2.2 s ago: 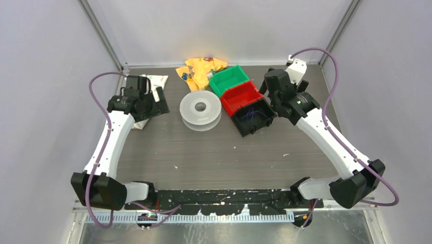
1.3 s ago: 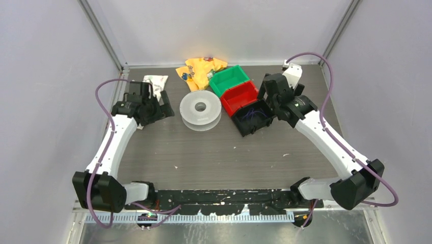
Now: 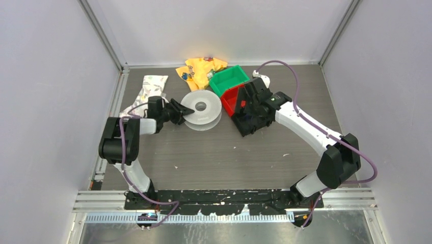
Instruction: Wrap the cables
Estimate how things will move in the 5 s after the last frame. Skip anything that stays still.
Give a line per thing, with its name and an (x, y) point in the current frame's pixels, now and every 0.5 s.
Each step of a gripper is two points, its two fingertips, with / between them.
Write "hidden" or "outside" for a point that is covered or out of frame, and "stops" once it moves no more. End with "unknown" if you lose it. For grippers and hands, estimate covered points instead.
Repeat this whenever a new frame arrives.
white plastic spool: (201, 110) (193, 111) (186, 112) (193, 108) (201, 103) (206, 102) stops
thin purple cable: (253, 115) (253, 115) (253, 115) (253, 115) (253, 115) (253, 115) (254, 113) (259, 103) (251, 97) (245, 98) (247, 100)
robot's left gripper: (191, 116)/(193, 111) (186, 105)/(186, 104) (188, 114)/(189, 113) (196, 108)/(197, 108) (205, 105)/(206, 105) (206, 104)/(215, 105) (206, 96)/(218, 98) (202, 89)/(217, 91) (205, 74)/(222, 79) (236, 87)/(249, 96) (247, 90)/(254, 95)
robot's right gripper: (238, 110)/(258, 113) (243, 110)/(262, 114) (253, 111)/(265, 112) (256, 107)/(268, 112) (255, 106)/(263, 111) (257, 110)/(261, 113) (262, 109)/(262, 109) (267, 87)/(267, 87) (258, 68)/(258, 68) (252, 74)/(252, 74) (251, 76)/(251, 76)

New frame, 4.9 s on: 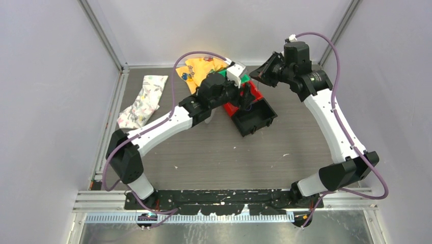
thin purple cable: (248, 100) (243, 93) (239, 85) (235, 78) (236, 79) (239, 83) (247, 76) (252, 75) (253, 77) (238, 85) (240, 84)
robot's left gripper: (245, 89)/(255, 97) (245, 77)/(245, 77) (245, 53)/(246, 53) (248, 56)/(248, 56) (248, 59)/(248, 59) (241, 59)/(242, 59) (213, 60)/(214, 60) (214, 67)/(214, 67) (216, 57)/(216, 57) (235, 60)/(236, 60) (239, 58)/(239, 58)
robot's right gripper: (251, 76)/(251, 76) (271, 71)/(285, 85) (258, 84)/(268, 99) (239, 76)/(239, 92) (237, 77)/(237, 89) (241, 88)/(241, 88) (271, 85)/(271, 85) (280, 81)/(280, 81) (292, 91)/(303, 101) (264, 88)/(280, 96) (240, 88)/(256, 92)

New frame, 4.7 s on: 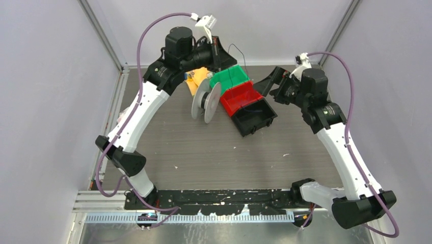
thin purple cable: (238, 86) (240, 84) (243, 84) (246, 86) (254, 83) (260, 75) (251, 71) (235, 69) (219, 67) (207, 68) (202, 69)
robot's left gripper: (236, 61)/(237, 61) (240, 57)/(240, 57) (241, 57)/(241, 57) (223, 56)/(224, 56) (222, 61)/(222, 61) (241, 60)/(246, 61) (231, 63)/(244, 64) (201, 68)/(216, 70) (176, 94)/(190, 91) (177, 99)/(191, 96) (180, 95)/(193, 92)
robot's right gripper: (254, 86)/(269, 92) (237, 88)/(253, 92) (247, 91)/(248, 92) (271, 87)/(271, 87) (282, 86)/(282, 86) (277, 79)/(277, 79) (274, 71)/(274, 71) (264, 63)/(264, 63) (222, 62)/(222, 62) (206, 57)/(206, 57) (204, 66)/(204, 66)

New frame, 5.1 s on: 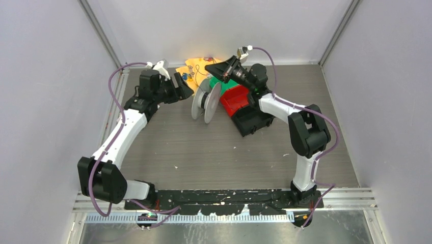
robot's left gripper: (180, 95)/(193, 92) (187, 98)/(201, 95) (187, 93)/(202, 92) (188, 90)/(203, 89) (189, 91)/(203, 90) (191, 94)/(203, 94) (194, 95)/(201, 95) (195, 94)/(201, 94) (192, 95)/(202, 95) (194, 96)/(200, 96) (195, 97)/(195, 97)

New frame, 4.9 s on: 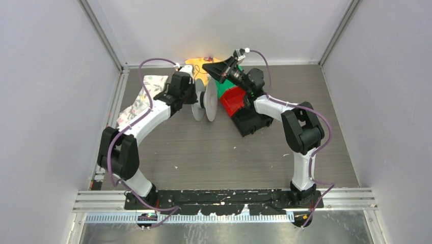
white plastic spool: (205, 100) (188, 97) (183, 92) (180, 87) (177, 84) (173, 80) (170, 78) (171, 78) (172, 76) (171, 70) (170, 64)
thin purple cable: (201, 68) (204, 75) (197, 81) (188, 85) (183, 87) (181, 87) (181, 87) (182, 85) (183, 85) (189, 97) (195, 109)
robot's left gripper: (195, 97)/(196, 97) (184, 92)/(185, 92) (168, 79)/(169, 79) (165, 83)/(166, 83) (161, 79)/(162, 79) (158, 77)/(158, 77) (152, 73)/(153, 73) (153, 73)/(153, 74) (155, 73)/(156, 73) (158, 66)/(159, 66) (159, 56)/(160, 56)
robot's right gripper: (203, 66)/(203, 66) (229, 72)/(235, 81) (214, 100)/(229, 94) (196, 117)/(209, 106) (195, 121)/(207, 108) (199, 125)/(210, 112) (201, 116)/(213, 103) (208, 109)/(211, 105) (214, 102)/(214, 102) (223, 101)/(223, 101) (235, 128)/(235, 128)

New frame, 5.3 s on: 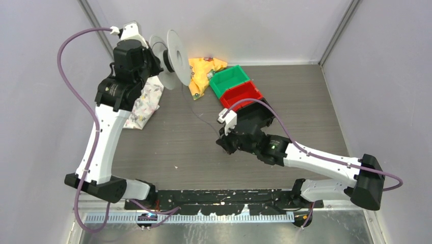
white plastic spool: (169, 60) (162, 53) (164, 63) (170, 79) (177, 99) (192, 124) (203, 112) (204, 78) (191, 72) (184, 81) (190, 84)
thin purple cable: (198, 116) (206, 124) (212, 132) (215, 121) (219, 109) (226, 97) (232, 102) (226, 108) (221, 123) (211, 117) (194, 135)
robot's left gripper: (157, 60)/(158, 59) (146, 50)/(147, 49) (148, 59)/(149, 59) (156, 68)/(157, 68) (171, 86)/(172, 86) (188, 110)/(189, 110) (195, 97)/(196, 98) (186, 67)/(186, 67) (173, 71)/(174, 70) (167, 76)/(168, 76) (174, 74)/(175, 73)
robot's right gripper: (218, 141)/(218, 141) (221, 154)/(221, 154) (226, 157)/(226, 157) (223, 125)/(223, 125) (230, 88)/(230, 88) (245, 74)/(245, 74) (242, 91)/(242, 91) (232, 107)/(232, 107) (217, 113)/(217, 113) (207, 121)/(208, 120) (188, 120)/(189, 119)

